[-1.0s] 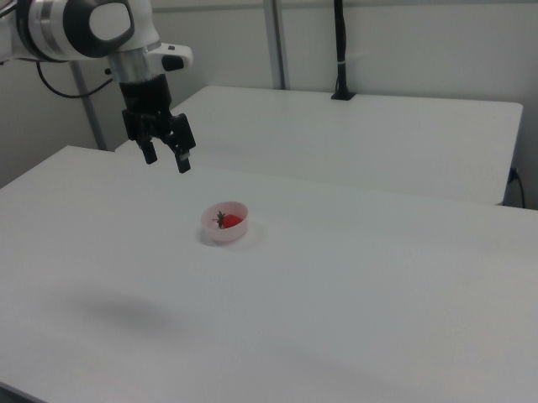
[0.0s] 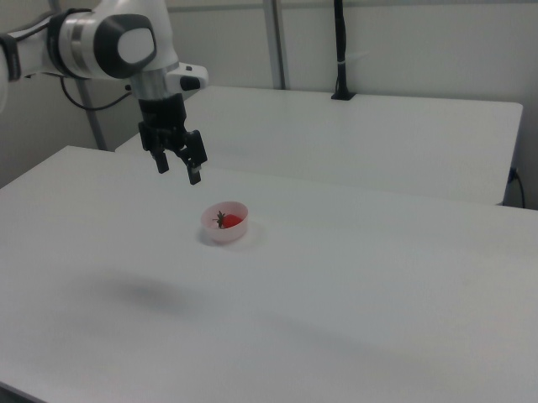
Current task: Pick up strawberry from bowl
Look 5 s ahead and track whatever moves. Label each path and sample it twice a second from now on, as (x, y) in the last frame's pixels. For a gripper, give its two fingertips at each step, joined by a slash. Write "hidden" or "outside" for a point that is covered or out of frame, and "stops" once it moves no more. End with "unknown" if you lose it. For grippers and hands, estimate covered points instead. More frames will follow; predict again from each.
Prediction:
red strawberry: (229, 221) (229, 221) (229, 221) (229, 221) (229, 221) (229, 221) (233, 221) (248, 223) (263, 224) (278, 231) (296, 252)
gripper: (196, 183)/(167, 173) (214, 194)/(197, 177) (213, 205)/(206, 189) (217, 216)/(215, 199) (223, 224)/(221, 207) (230, 233)/(228, 217) (232, 229)/(231, 218) (226, 219)/(224, 208) (236, 213)/(229, 205) (284, 236)/(272, 230) (306, 255)/(293, 250)

